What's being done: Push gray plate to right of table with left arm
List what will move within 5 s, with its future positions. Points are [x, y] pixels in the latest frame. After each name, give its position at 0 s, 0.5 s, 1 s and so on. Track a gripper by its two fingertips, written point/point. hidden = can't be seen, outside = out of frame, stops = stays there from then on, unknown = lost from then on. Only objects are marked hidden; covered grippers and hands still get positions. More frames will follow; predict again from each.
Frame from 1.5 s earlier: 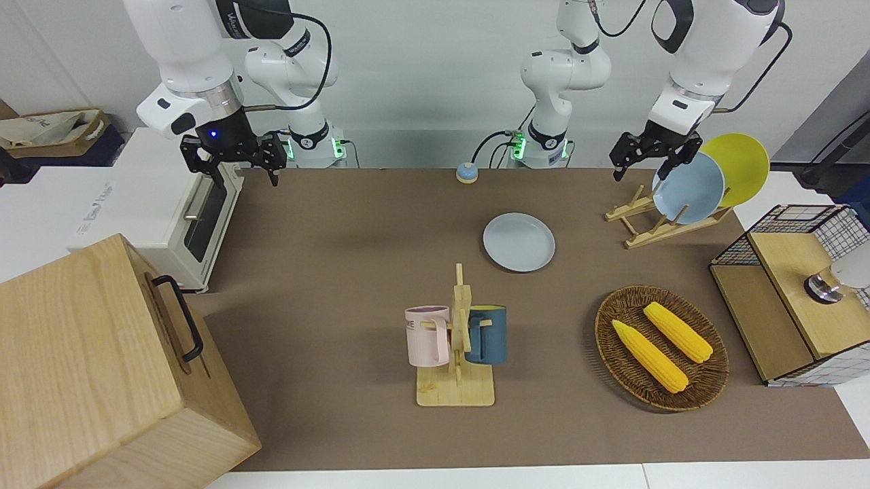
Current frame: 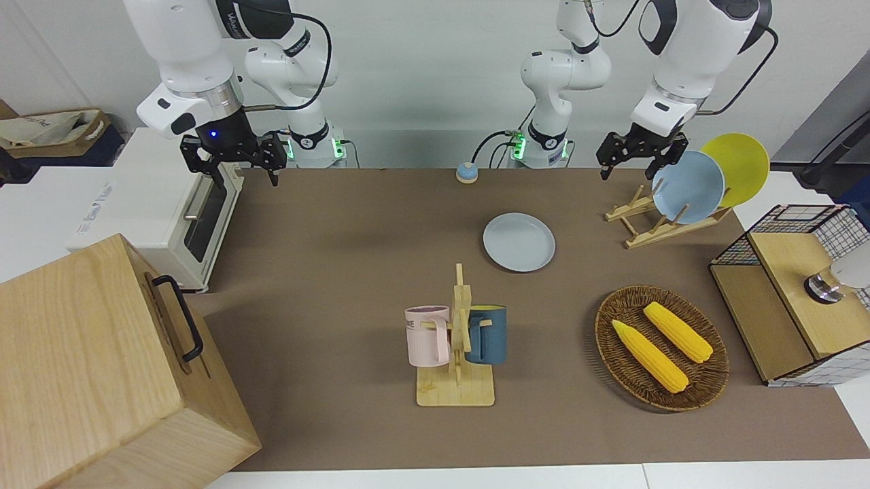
gray plate: [519, 242] [519, 242] [519, 242] [519, 242] [519, 242] [519, 242] [519, 242] [515, 240] [499, 239] [448, 240] [413, 241]
right gripper: [605, 179]/[648, 179] [575, 197]/[617, 197] [559, 209]/[599, 210] [549, 219]/[586, 219] [536, 229]/[570, 229] [538, 234]/[562, 234] [540, 239]/[554, 238] [542, 240]/[547, 238] [528, 240]/[533, 238] [478, 239]/[483, 237] [444, 239]/[449, 236]

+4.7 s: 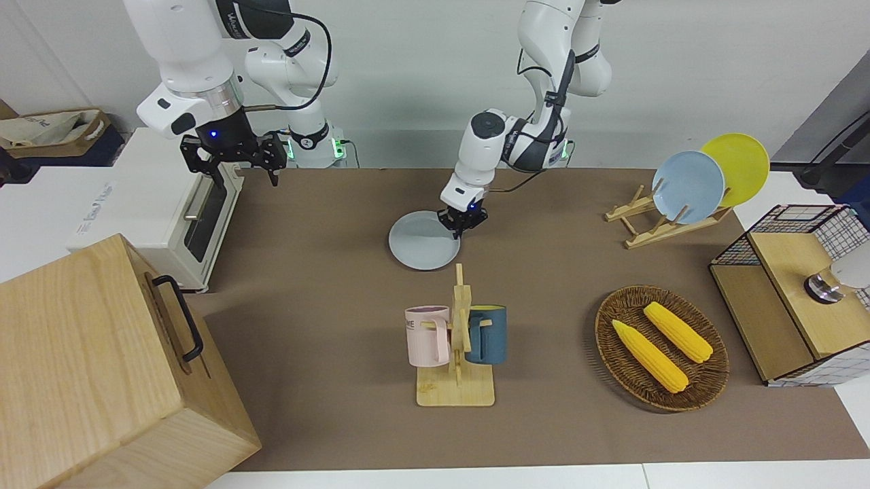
gray plate: [424, 240] [404, 242] [364, 244] [335, 248] stops
right gripper: [455, 239]/[459, 236] [435, 239]/[439, 236] [396, 242]/[400, 239] [366, 245]/[372, 242] [360, 246]/[368, 244] [350, 246]/[374, 245] [353, 244]/[390, 242] [395, 239]/[434, 236] [467, 224]/[507, 222] [539, 209]/[581, 208] [582, 200]/[625, 200]

